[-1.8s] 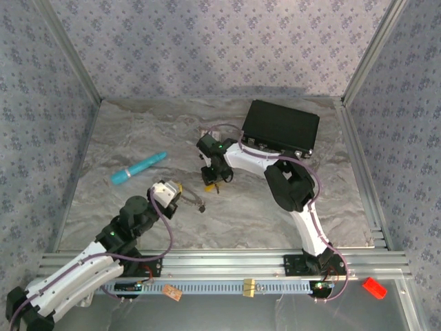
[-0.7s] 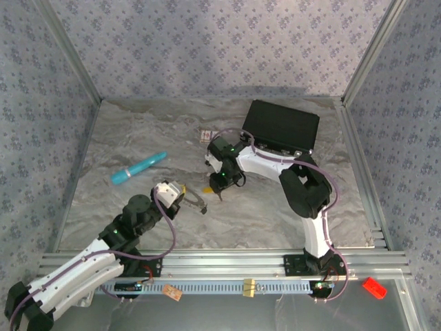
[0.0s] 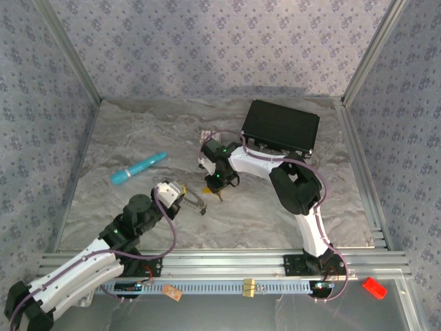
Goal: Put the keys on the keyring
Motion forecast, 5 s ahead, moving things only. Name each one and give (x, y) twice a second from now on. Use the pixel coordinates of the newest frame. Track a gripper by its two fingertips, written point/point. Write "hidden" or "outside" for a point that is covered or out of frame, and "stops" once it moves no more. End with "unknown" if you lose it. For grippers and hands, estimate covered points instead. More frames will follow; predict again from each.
large metal keyring: (193, 199) (194, 199) (195, 200) (196, 201) (196, 201) (196, 201) (196, 201) (196, 201) (196, 201) (203, 204) (209, 208)
key with yellow tag: (212, 192) (222, 195) (232, 198) (233, 196) (231, 192) (231, 192) hidden hidden hidden hidden (222, 190)
robot's left gripper: (184, 187)/(184, 187) (185, 188)/(185, 188) (187, 188)/(187, 188) (188, 189)/(188, 189) (188, 189)/(188, 189) (188, 189)/(188, 189) (188, 189)/(188, 189) (188, 189)/(188, 189) (188, 189)/(188, 189) (196, 195)/(196, 195) (206, 198)/(206, 198)
robot's right gripper: (214, 190)/(217, 188) (222, 189)/(222, 189) (241, 203)/(241, 203) (238, 191)/(239, 190) (236, 191)/(241, 188) (237, 191)/(241, 190) (238, 191)/(240, 190) (238, 191)/(239, 191) (239, 186)/(239, 185) (230, 182)/(230, 182) (220, 192)/(220, 192)

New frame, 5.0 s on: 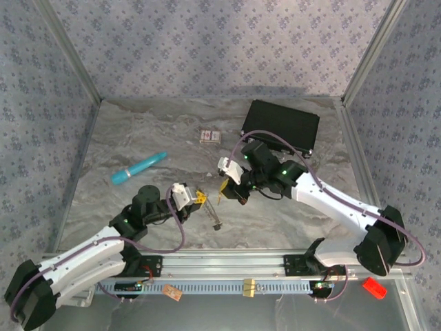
key with yellow tag: (223, 190) (218, 191) (214, 191) (212, 189) (211, 186) (212, 182) (219, 182) (217, 193) (217, 194) (218, 195) (216, 197)
robot's right gripper: (221, 192)/(221, 192) (214, 198)/(214, 198) (210, 197)/(210, 197) (210, 194)/(210, 194) (208, 189)/(208, 189) (206, 188)/(209, 185) (217, 192)/(218, 184) (213, 197)/(212, 193) (214, 197)/(214, 197) stops

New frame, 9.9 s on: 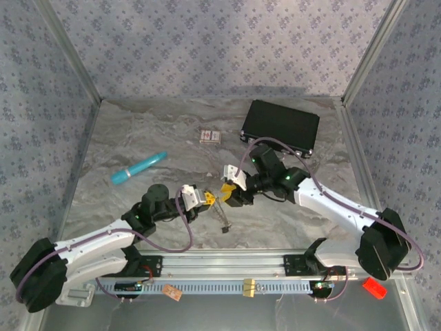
key with yellow tag: (226, 194) (222, 193) (221, 196) (220, 199) (223, 197) (221, 197) (219, 200) (222, 198) stops
robot's right gripper: (221, 200)/(222, 192) (218, 199)/(218, 195) (219, 200)/(219, 200) (219, 203)/(219, 199) (220, 201)/(220, 195) (219, 200)/(219, 200) (219, 203)/(219, 203) (223, 201)/(224, 192) (220, 204)/(220, 198) stops

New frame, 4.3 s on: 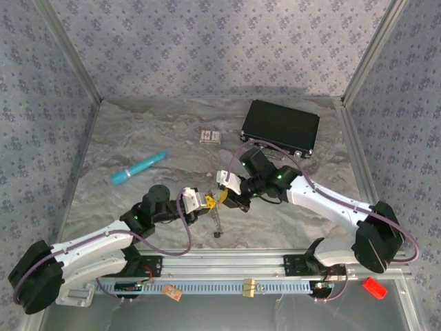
key with yellow tag: (223, 197) (223, 197) (223, 197) (222, 199) (222, 202) (223, 206) (222, 207) (221, 203) (220, 203) stops
robot's right gripper: (221, 202)/(221, 202) (220, 205)/(221, 202) (220, 202)/(220, 198) (220, 202)/(220, 202) (220, 202)/(220, 202) (221, 203)/(221, 202) (226, 201)/(228, 192) (220, 202)/(220, 195) (219, 202)/(219, 201) (217, 204)/(217, 204) (222, 203)/(222, 196)

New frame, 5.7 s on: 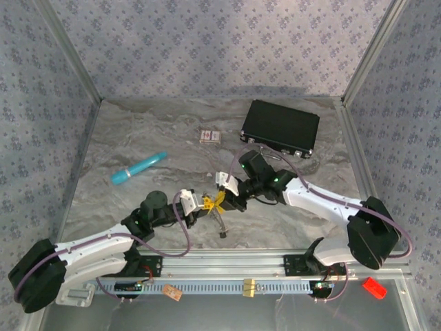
robot's right gripper: (216, 205)/(216, 202) (217, 204)/(217, 204) (218, 204)/(218, 204) (221, 206)/(222, 200) (221, 216)/(222, 208) (215, 212)/(217, 204) (213, 205)/(214, 201) (216, 201)/(216, 201) stops

